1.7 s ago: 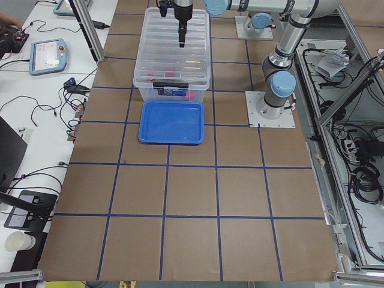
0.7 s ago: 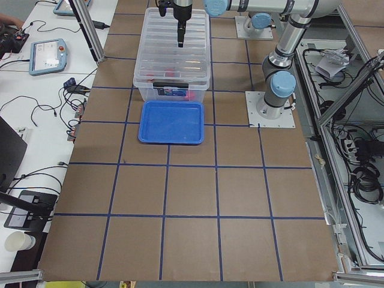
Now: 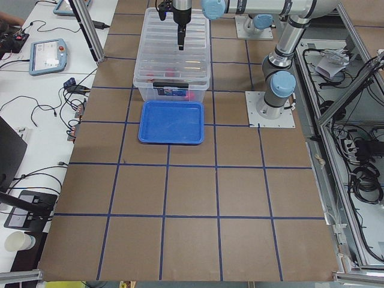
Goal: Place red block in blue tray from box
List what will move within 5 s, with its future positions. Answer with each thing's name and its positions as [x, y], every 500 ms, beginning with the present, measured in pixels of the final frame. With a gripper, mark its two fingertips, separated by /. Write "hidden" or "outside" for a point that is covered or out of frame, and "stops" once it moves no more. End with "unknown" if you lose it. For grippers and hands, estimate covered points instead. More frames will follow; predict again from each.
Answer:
clear plastic box lid: [174, 44] [174, 44] [174, 43] [175, 43] [175, 42] [175, 41] [175, 39] [175, 35] [175, 30] [176, 26] [176, 23]
robot's right gripper: outside [187, 6]/outside [185, 13]/[187, 5] [182, 15]/[183, 6] [181, 14]/[182, 6] [181, 13]/[182, 5] [181, 12]/[182, 3] [182, 7]/outside [182, 4]/outside [183, 0]/outside outside

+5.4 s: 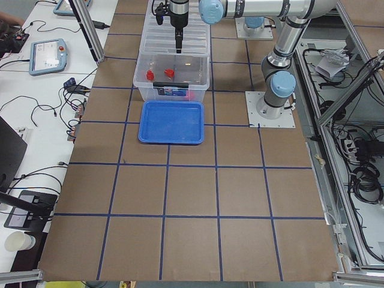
robot's left gripper: [179, 54]/[179, 41] [179, 56]/[180, 44] [179, 61]/[179, 49] [175, 67]/[176, 54] [175, 74]/[173, 61] [174, 80]/[173, 68] [173, 85]/[171, 74] [173, 90]/[171, 79] [171, 92]/[170, 82] [170, 92]/[170, 86] [169, 88]/[168, 84]

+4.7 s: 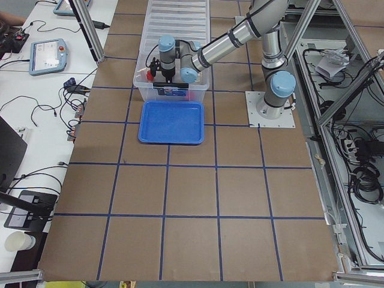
clear plastic box lid: [176, 21] [176, 21] [176, 21] [176, 21] [176, 21] [176, 21] [176, 21] [176, 21] [176, 22] [176, 27] [175, 32]
red block: hidden hidden [167, 72] [165, 76] [169, 102] [171, 120] [171, 121] stops
robot's left gripper: [170, 91]/[170, 87] [167, 84]/[167, 80] [164, 71]/[164, 66] [162, 81]/[162, 76] [163, 114]/[164, 109] [170, 123]/[171, 118] [168, 120]/[170, 107] [164, 101]/[167, 88] [162, 73]/[165, 61] [169, 58]/[169, 46] [173, 50]/[173, 39]
robot's right gripper: outside outside outside outside outside outside outside outside outside outside [183, 5]/outside

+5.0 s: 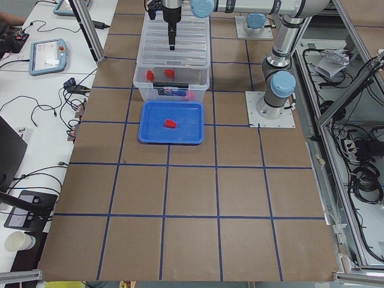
clear plastic box lid: [175, 32] [175, 36] [174, 40] [174, 43] stops
robot's left gripper: [172, 51]/[173, 39] [174, 50]/[175, 38] [174, 50]/[175, 38] [175, 49]/[176, 37] [178, 49]/[178, 37] [178, 48]/[178, 37] [178, 48]/[178, 37] [178, 48]/[178, 36] [177, 47]/[177, 36] [173, 43]/[174, 32] [174, 40]/[175, 28]
robot's right gripper: [183, 4]/outside [183, 9]/[185, 1] [183, 11]/[186, 4] [181, 7]/outside outside outside outside stops

